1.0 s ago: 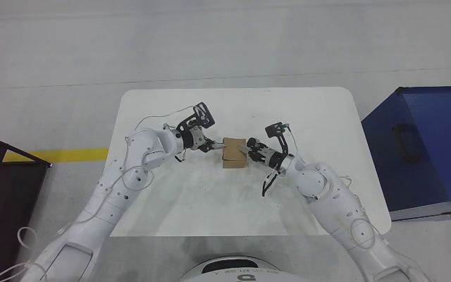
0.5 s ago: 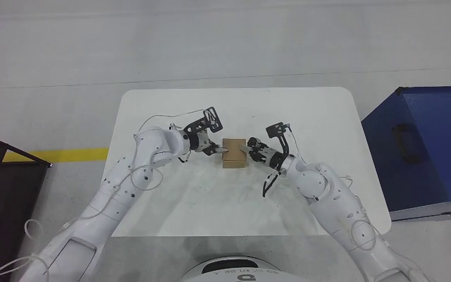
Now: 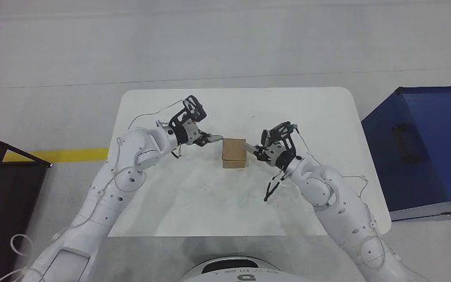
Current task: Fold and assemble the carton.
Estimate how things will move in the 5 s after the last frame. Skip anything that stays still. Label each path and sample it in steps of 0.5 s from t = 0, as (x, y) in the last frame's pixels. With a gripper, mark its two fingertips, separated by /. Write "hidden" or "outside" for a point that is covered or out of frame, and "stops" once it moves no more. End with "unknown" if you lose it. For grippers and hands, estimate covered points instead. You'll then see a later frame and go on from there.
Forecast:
robot's left gripper: (202, 107)/(223, 141) (174, 111)/(201, 138) (174, 113)/(200, 140) (192, 119)/(214, 151) (191, 113)/(214, 143) (164, 112)/(192, 137) stops
robot's right gripper: (241, 147)/(262, 134) (239, 146)/(239, 146) (235, 148)/(236, 148) (243, 140)/(244, 139) (231, 140)/(232, 140) (218, 145)/(218, 145) (217, 145)/(218, 144) (211, 174)/(211, 173) (223, 167)/(223, 166) (227, 161)/(227, 160) (245, 155)/(258, 137)

